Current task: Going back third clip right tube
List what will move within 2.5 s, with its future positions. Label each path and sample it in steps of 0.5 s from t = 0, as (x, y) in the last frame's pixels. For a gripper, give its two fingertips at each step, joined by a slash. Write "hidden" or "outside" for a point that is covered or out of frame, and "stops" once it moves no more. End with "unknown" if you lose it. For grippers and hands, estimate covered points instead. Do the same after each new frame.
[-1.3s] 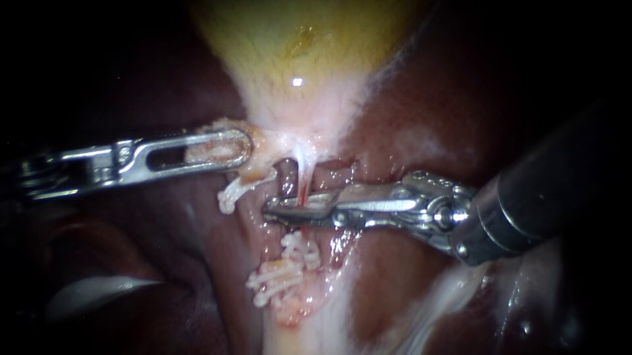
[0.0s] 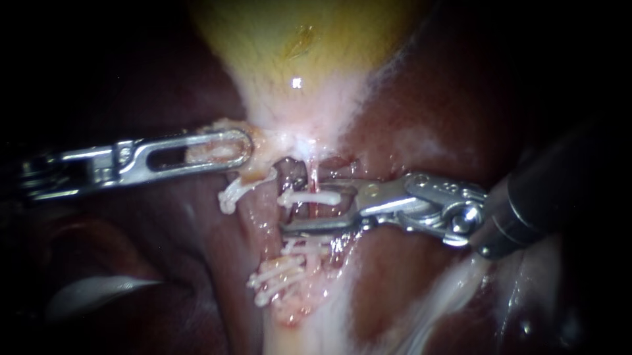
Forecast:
left gripper: (253, 147)/(249, 141) (253, 146)/(249, 141) (253, 146)/(249, 140) (267, 148)/(264, 141) (284, 149)/(280, 142) (292, 148)/(287, 141)
right gripper: (285, 183)/(282, 230) (333, 176)/(331, 229) (380, 168)/(380, 229) (389, 168)/(390, 230) stops

